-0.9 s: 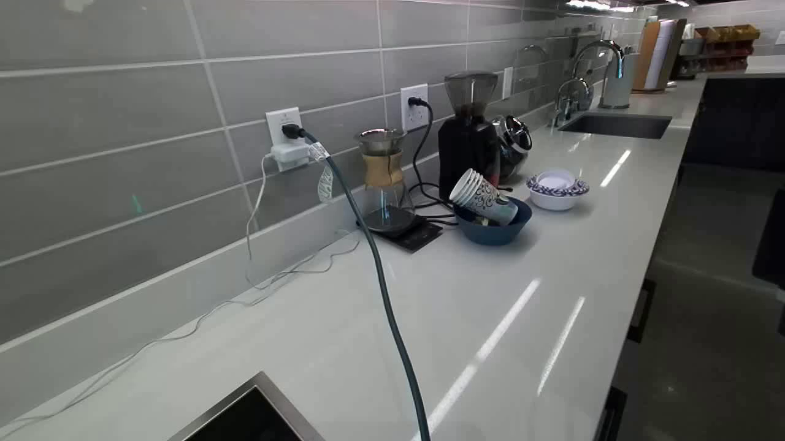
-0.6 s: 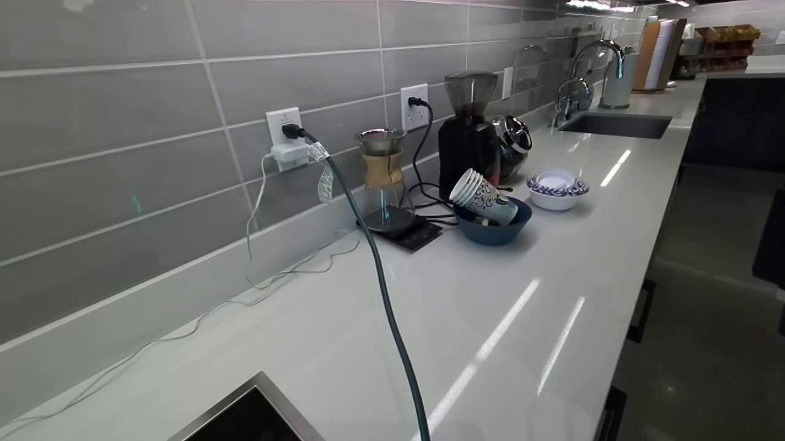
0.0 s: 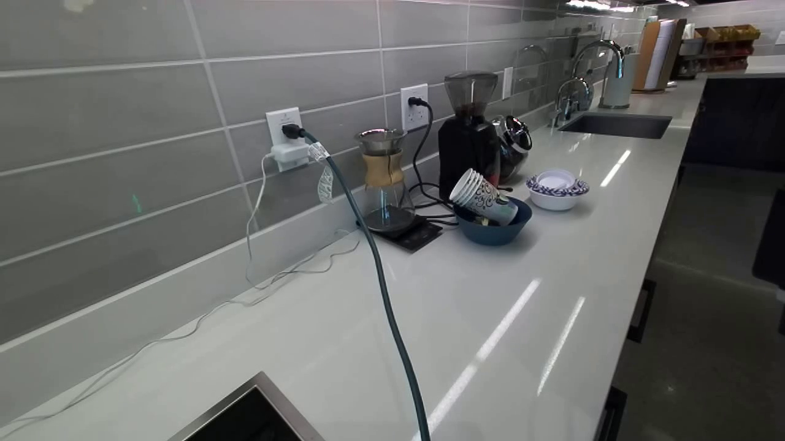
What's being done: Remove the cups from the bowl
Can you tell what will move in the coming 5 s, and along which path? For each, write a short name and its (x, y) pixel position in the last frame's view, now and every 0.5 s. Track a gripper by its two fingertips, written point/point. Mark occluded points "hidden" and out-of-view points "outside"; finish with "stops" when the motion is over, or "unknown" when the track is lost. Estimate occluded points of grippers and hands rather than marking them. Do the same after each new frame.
gripper: outside outside outside/(743, 163) (685, 106)/(616, 108) (578, 135)/(528, 129) (576, 137)/(526, 130) (557, 138)/(509, 130) (520, 150)/(477, 142) (514, 170)/(474, 164) (510, 175)/(471, 171) (516, 182)/(479, 179)

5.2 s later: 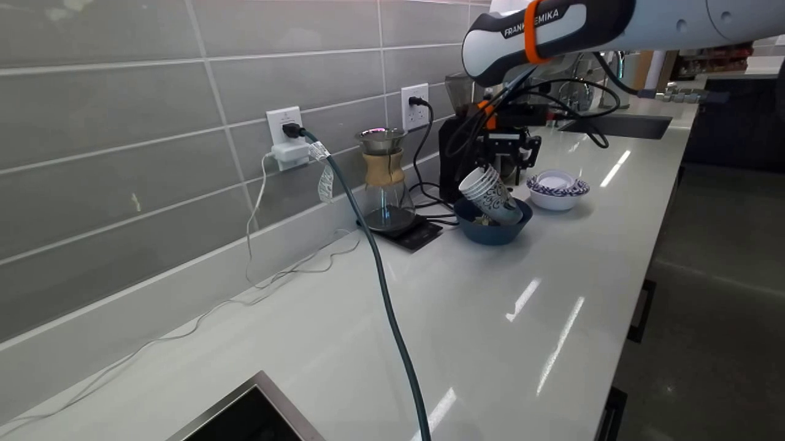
stack of patterned paper cups: (489, 196) (490, 193) (483, 175) (481, 162) (482, 177) (496, 197) (478, 210) (460, 222) (452, 219) stops
gripper: (518, 183)/(488, 181) (506, 180)/(498, 180) (506, 159)/(503, 159) (502, 143)/(499, 143) (505, 163)/(502, 163) (523, 174)/(520, 174) (502, 200)/(499, 200) (475, 203)/(473, 204) (466, 202)/(461, 204) (469, 190)/(450, 200) (490, 146)/(449, 153)

